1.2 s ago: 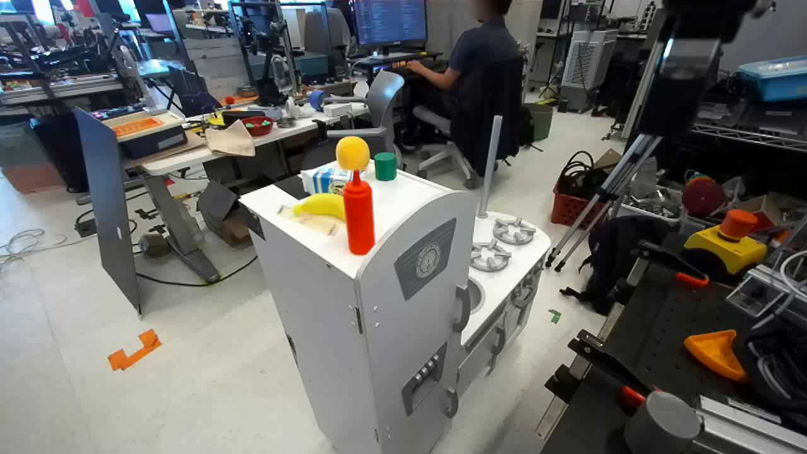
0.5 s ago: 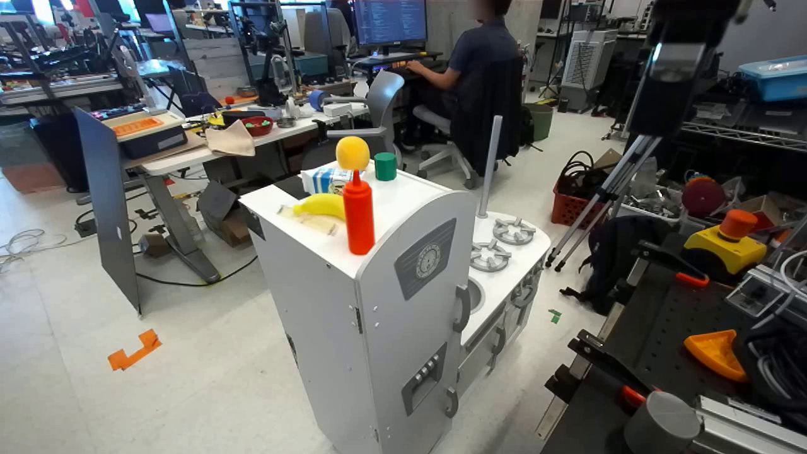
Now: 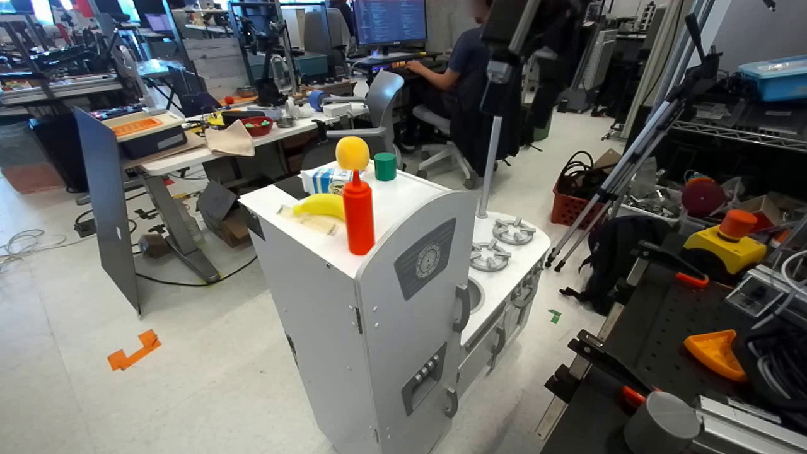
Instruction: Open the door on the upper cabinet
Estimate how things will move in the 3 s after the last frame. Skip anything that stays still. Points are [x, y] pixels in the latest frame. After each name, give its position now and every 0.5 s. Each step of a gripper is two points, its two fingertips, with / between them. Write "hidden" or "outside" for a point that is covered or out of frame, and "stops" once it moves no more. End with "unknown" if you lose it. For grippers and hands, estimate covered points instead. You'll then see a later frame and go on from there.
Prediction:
gray toy fridge door: [417, 306] [417, 306] [417, 306] [425, 314] [441, 330] [448, 359] [454, 383]
robot gripper: [490, 116]/[536, 125] [440, 142]/[487, 152] [396, 169]/[443, 180] [414, 204]/[457, 209] [450, 234]/[490, 231] [484, 245]/[517, 235] [513, 255]/[541, 238]

